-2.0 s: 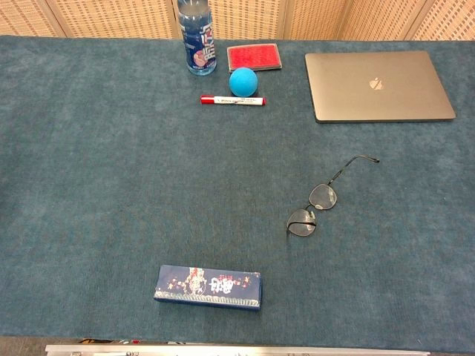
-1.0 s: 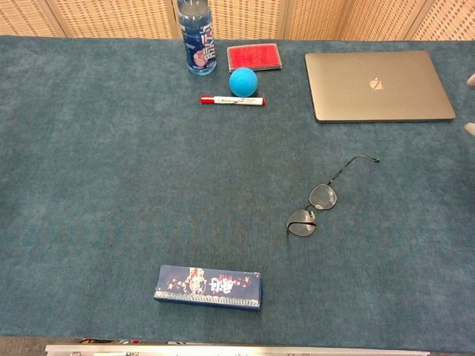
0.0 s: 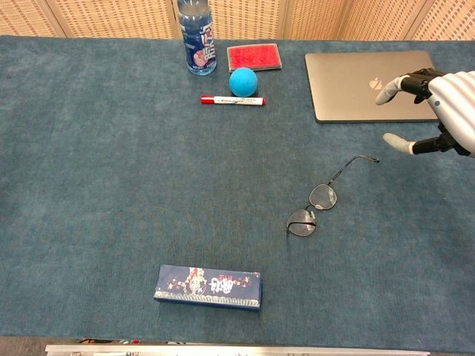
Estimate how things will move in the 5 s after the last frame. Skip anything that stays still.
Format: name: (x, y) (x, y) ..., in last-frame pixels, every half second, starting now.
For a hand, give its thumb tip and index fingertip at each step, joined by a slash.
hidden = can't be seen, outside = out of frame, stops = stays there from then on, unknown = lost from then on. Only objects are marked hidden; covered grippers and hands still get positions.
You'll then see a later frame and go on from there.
thin-framed eyeglasses: (321, 202) (321, 202) (318, 203) (314, 207) (312, 209) (313, 211) (318, 213) stops
five-fingered robot hand: (385, 136)/(379, 102) (363, 144)/(355, 110) (348, 153)/(339, 121) (332, 168)/(322, 137) (320, 183)/(308, 154) (316, 195)/(302, 167) (316, 201)/(302, 175) (314, 195)/(300, 168) (303, 178)/(286, 143) (295, 199)/(271, 155) (281, 219)/(255, 179)

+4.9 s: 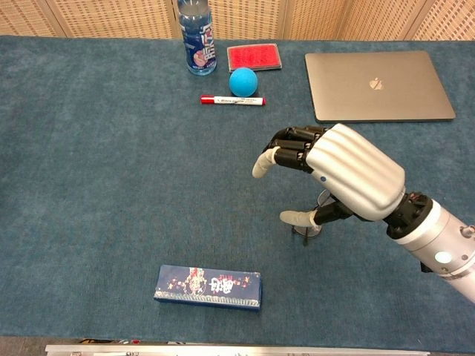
five-fingered robot hand: (282, 216)/(257, 175) (276, 232)/(249, 194) (281, 219)/(257, 187) (282, 210)/(260, 186) (277, 222)/(255, 201) (289, 213)/(267, 191) (305, 202)/(285, 182) (320, 195)/(301, 175) (334, 190)/(317, 171) stops

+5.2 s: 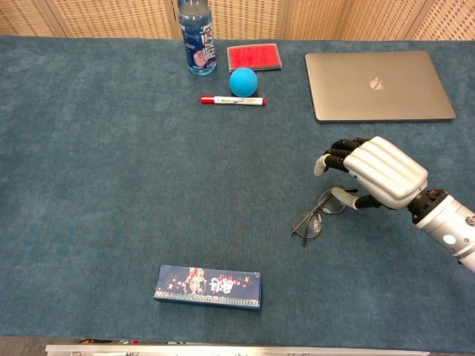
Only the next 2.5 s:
five-fingered robot hand: (333, 191)/(318, 174) (336, 191)/(320, 174) (336, 192)/(321, 175) (344, 183)/(329, 166) (381, 147)/(365, 122) outside

